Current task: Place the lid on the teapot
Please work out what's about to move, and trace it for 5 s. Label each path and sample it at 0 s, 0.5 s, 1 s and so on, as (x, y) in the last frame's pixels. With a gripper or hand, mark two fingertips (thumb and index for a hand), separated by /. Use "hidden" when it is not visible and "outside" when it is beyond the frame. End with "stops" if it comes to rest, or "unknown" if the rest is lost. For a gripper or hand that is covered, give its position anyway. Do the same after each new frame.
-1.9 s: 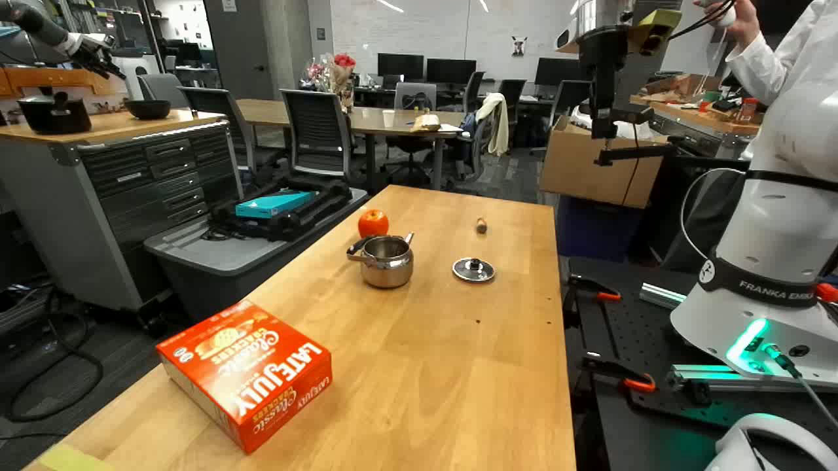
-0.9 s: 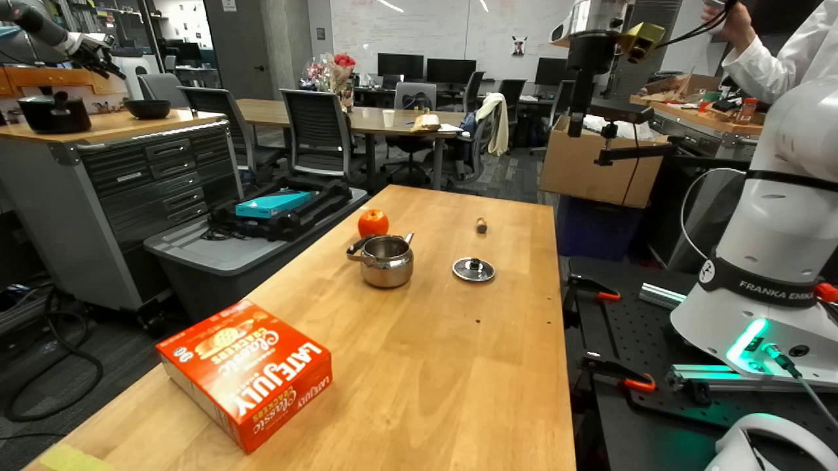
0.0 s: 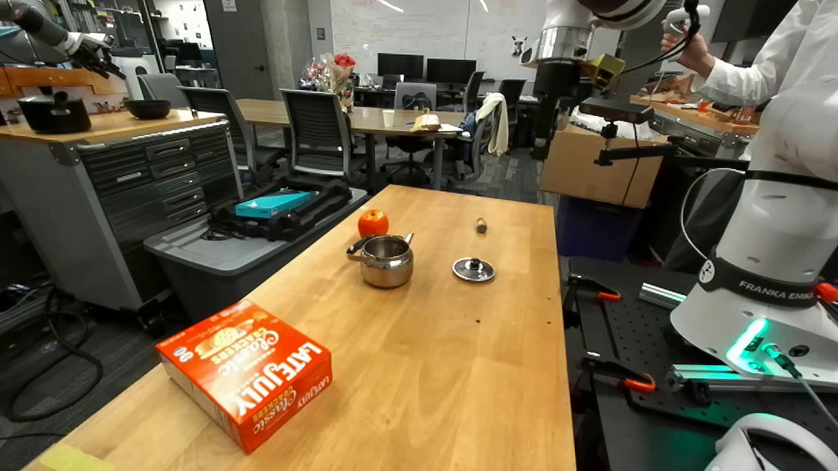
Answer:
operator's hand: (682, 34)/(663, 41) (674, 48)/(656, 60) (670, 61)/(652, 70) (668, 75)/(648, 79) (664, 88)/(645, 93) (660, 101)/(645, 104) (663, 99)/(647, 103) (667, 97)/(648, 102) (672, 95)/(650, 101) (675, 93)/(651, 100) (677, 79)/(655, 89)
gripper: (542, 158)/(538, 160) (518, 174)/(512, 180) (509, 194)/(500, 200) (502, 211)/(494, 218) (493, 228)/(483, 237) (484, 239)/(473, 249) (483, 247)/(471, 257) (481, 251)/(470, 261) (479, 255)/(470, 264) stops

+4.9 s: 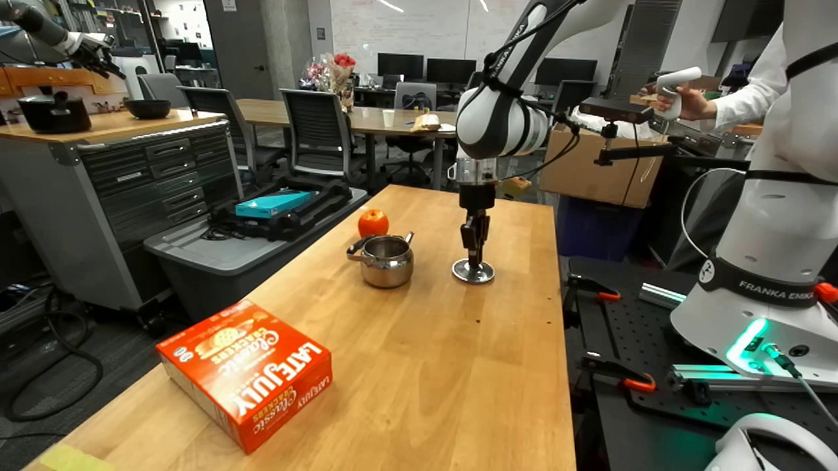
silver teapot lid: (474, 270) (474, 266) (484, 245) (494, 223) (482, 182) (448, 166) (424, 163) (414, 182) (405, 201) (403, 213) (395, 222)
operator's hand: (676, 88)/(653, 97) (681, 55)/(661, 66) (678, 28)/(658, 37) (675, 2)/(655, 8) (635, 5)/(618, 16) (606, 19)/(589, 28) (589, 34)/(572, 41) (592, 49)/(575, 57) (596, 64)/(579, 72) (596, 69)/(578, 76) (594, 75)/(576, 83)
gripper: (477, 262)/(474, 265) (479, 257)/(476, 261) (487, 241)/(485, 245) (498, 213)/(497, 216) (487, 172)/(486, 174) (453, 147)/(451, 146) (426, 148)/(422, 147) (406, 167)/(402, 167) (410, 191)/(406, 192) (408, 202)/(405, 203) (400, 214)/(396, 216)

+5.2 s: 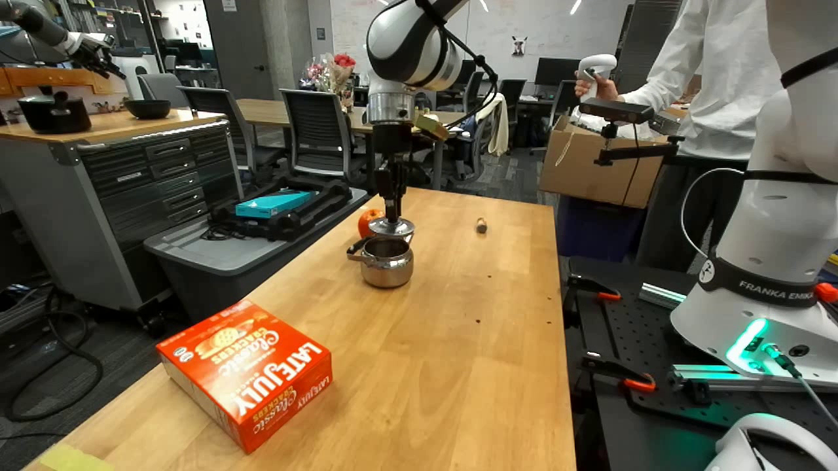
silver teapot lid: (392, 226) (389, 234) (386, 242) (384, 241) (385, 242) (383, 244) (381, 246) (383, 246) (393, 247) stops
operator's hand: (593, 77)/(575, 85) (591, 80)/(573, 87) (588, 82)/(571, 89) (585, 87)/(568, 95) (587, 86)/(571, 95) (599, 74)/(580, 82) (606, 69)/(586, 78) (612, 67)/(592, 77) (616, 66)/(596, 72) (631, 40)/(609, 42) (674, 2)/(652, 8)
gripper: (397, 216)/(393, 218) (397, 225)/(393, 227) (391, 231)/(388, 234) (389, 230)/(385, 232) (389, 231)/(385, 234) (388, 232)/(384, 234) (385, 235)/(381, 238) (388, 235)/(385, 238) (398, 237)/(395, 240) (405, 233)/(399, 240) (424, 197)/(419, 205)

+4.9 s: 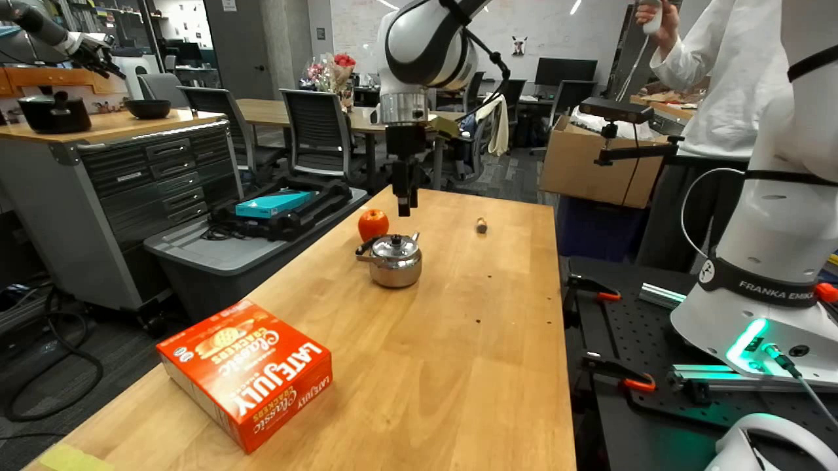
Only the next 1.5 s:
operator's hand: (660, 3)/(638, 9) (714, 0)/(691, 7) (749, 4)/(726, 12) (758, 29)/(731, 41)
gripper: (413, 208)/(406, 217) (475, 172)/(476, 180) (527, 176)/(536, 185) (530, 176)/(539, 185)

